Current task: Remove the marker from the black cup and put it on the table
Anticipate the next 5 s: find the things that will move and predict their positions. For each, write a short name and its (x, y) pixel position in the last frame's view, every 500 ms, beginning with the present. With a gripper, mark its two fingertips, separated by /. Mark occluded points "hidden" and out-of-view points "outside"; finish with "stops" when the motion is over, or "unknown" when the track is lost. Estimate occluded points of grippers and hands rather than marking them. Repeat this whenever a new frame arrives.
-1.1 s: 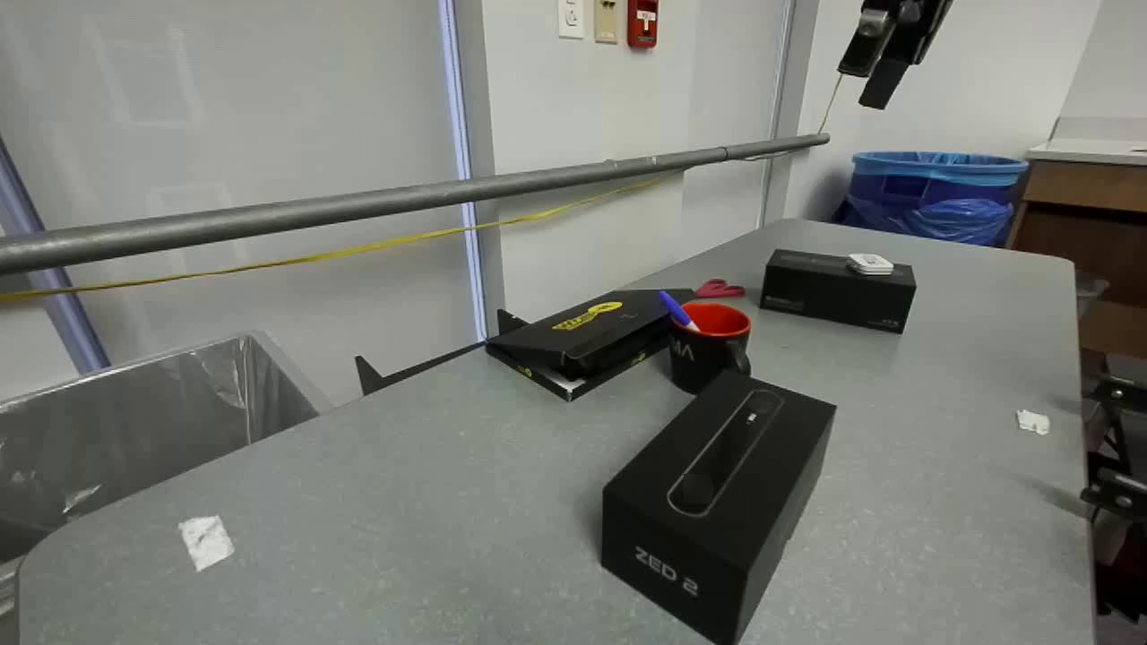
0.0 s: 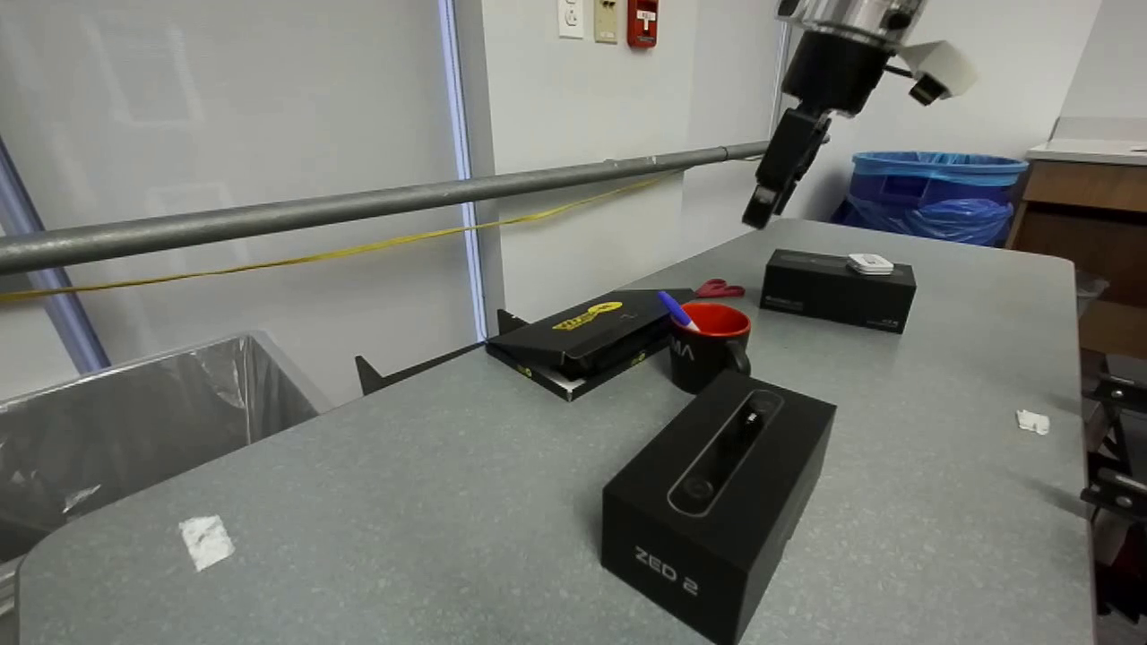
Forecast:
marker with blue cap: (695, 330) (695, 330) (695, 330) (695, 330) (695, 330) (695, 330) (697, 331) (695, 331) (702, 328) (733, 315) (769, 300)
black robot gripper: (753, 226)/(772, 213) (724, 246)/(743, 231) (695, 265)/(714, 248) (668, 287)/(686, 266) (646, 315)/(667, 289) (648, 326)/(668, 299) (661, 333)/(678, 306) (660, 330)/(669, 318) (660, 306)/(667, 300) (690, 290)/(696, 284) (725, 275)/(731, 269)

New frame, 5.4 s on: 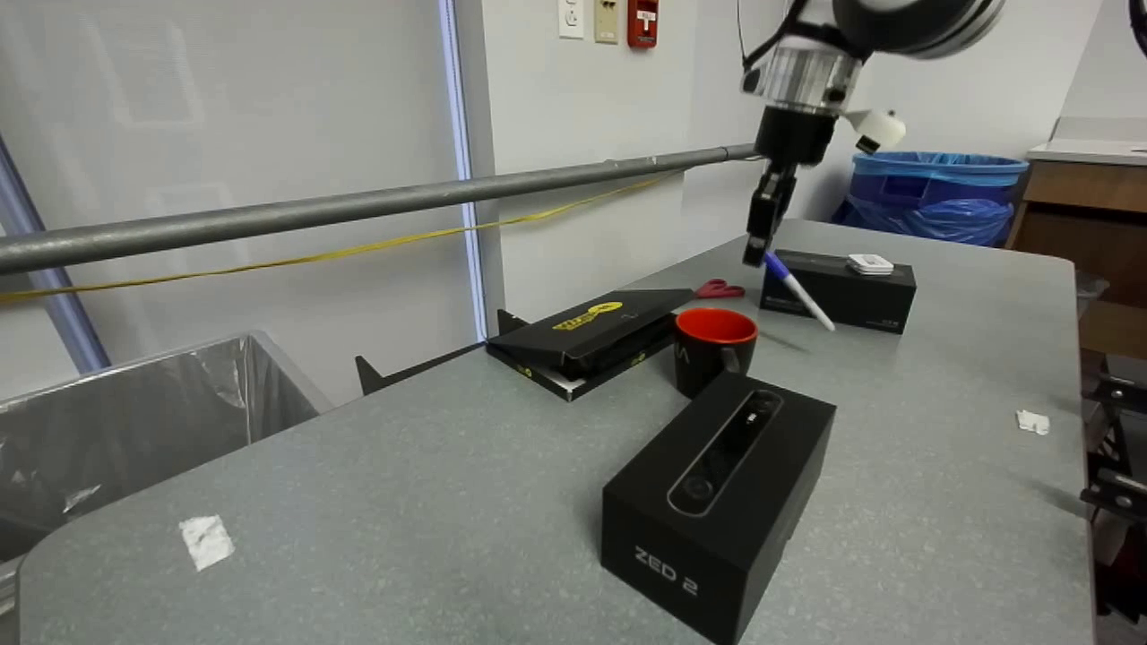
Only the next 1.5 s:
marker with blue cap: (798, 288) (796, 314) (795, 340) (794, 364)
black robot gripper: (753, 263)/(758, 256) (742, 277)/(751, 269) (732, 291)/(745, 282) (722, 305)/(738, 294)

